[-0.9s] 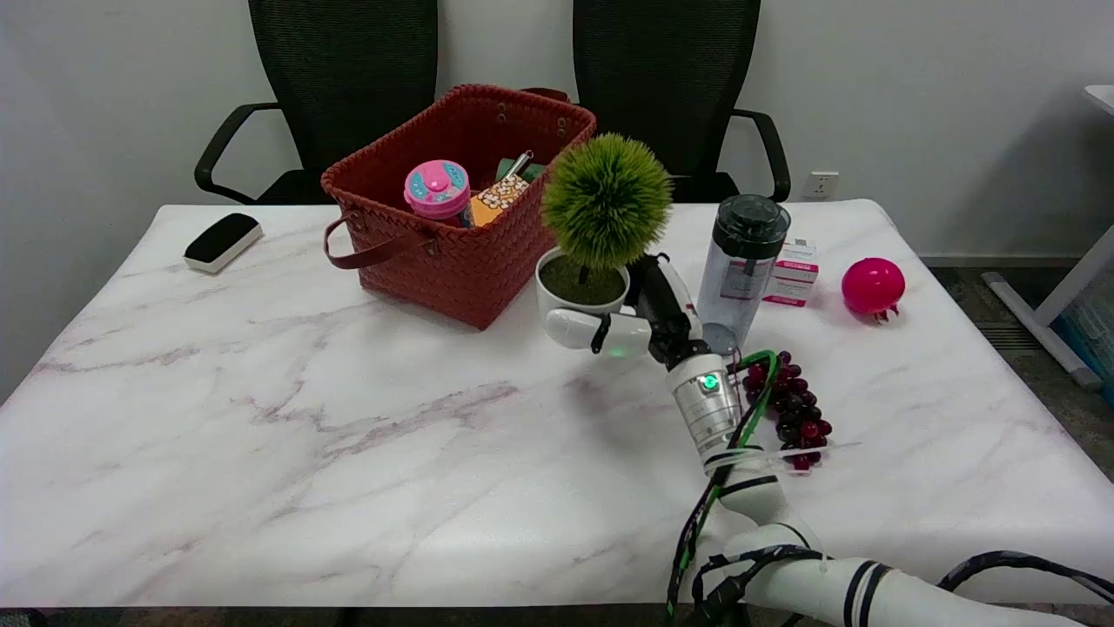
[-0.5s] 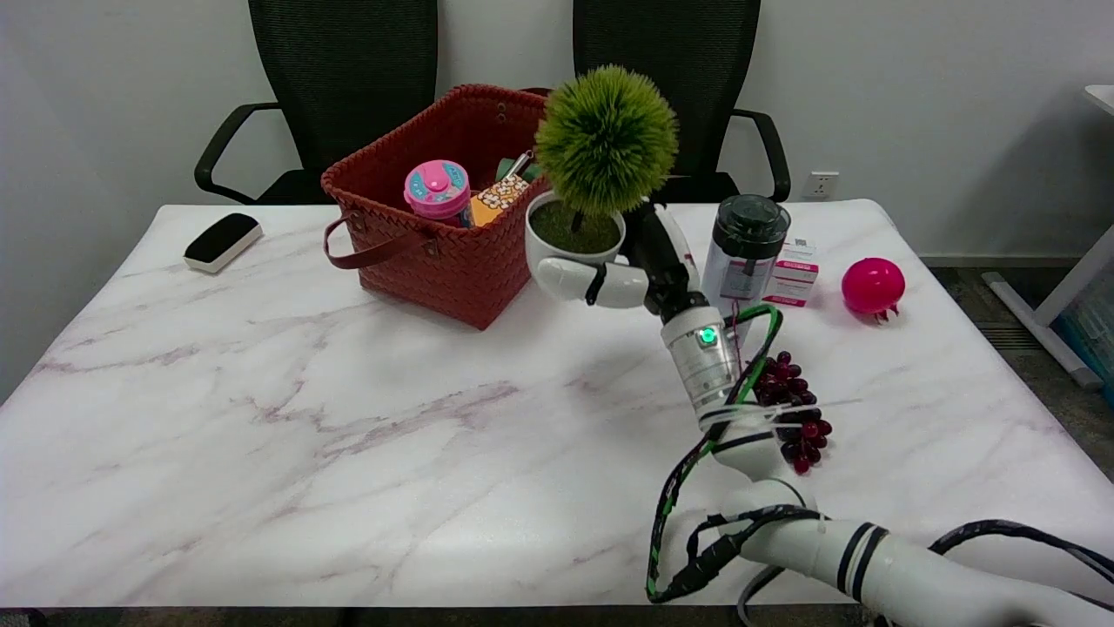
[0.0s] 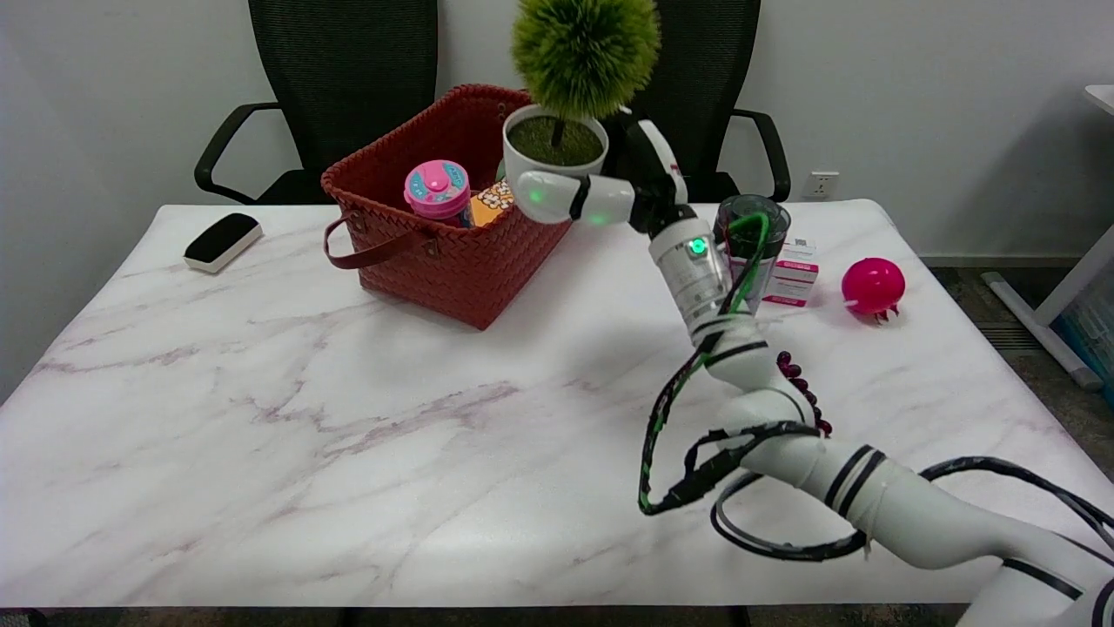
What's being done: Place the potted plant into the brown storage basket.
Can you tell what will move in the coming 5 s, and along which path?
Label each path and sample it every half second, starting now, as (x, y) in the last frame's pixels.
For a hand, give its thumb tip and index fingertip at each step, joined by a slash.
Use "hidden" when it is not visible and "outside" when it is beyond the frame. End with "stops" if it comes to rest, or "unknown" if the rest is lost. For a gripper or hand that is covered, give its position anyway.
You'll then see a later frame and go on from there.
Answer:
green plant in white pot: (573, 99) (522, 56) (475, 31) (453, 26) (428, 49) (433, 61) (442, 67) (465, 69) (481, 72) (487, 76) (493, 80)
white robot hand: (520, 186)/(564, 120) (479, 115)/(522, 49) (440, 54)/(486, 4) (418, 33)/(456, 0) (393, 64)/(423, 33) (400, 82)/(433, 62) (411, 88)/(447, 76) (436, 89)/(471, 79) (451, 97)/(485, 84) (458, 107)/(490, 91) (465, 117)/(494, 98)

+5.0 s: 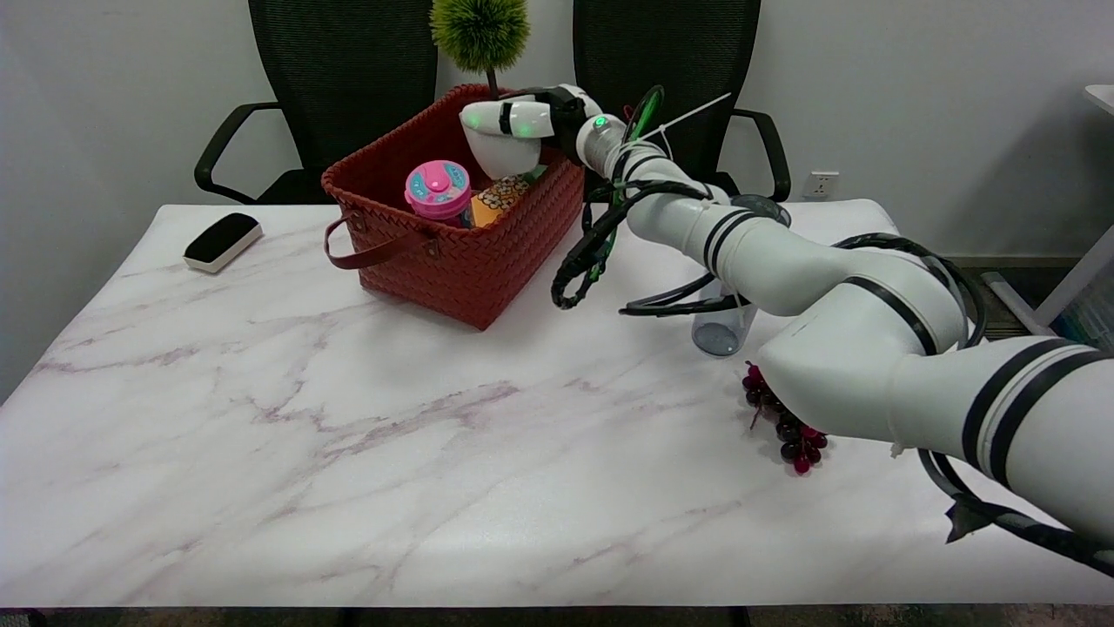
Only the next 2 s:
green plant in white pot: (493, 80) (494, 91) (485, 112) (471, 142) (472, 153)
white robot hand: (465, 117)/(494, 98) (465, 119)/(497, 95) (461, 124)/(506, 91) (455, 122)/(518, 78) (456, 111)/(519, 68)

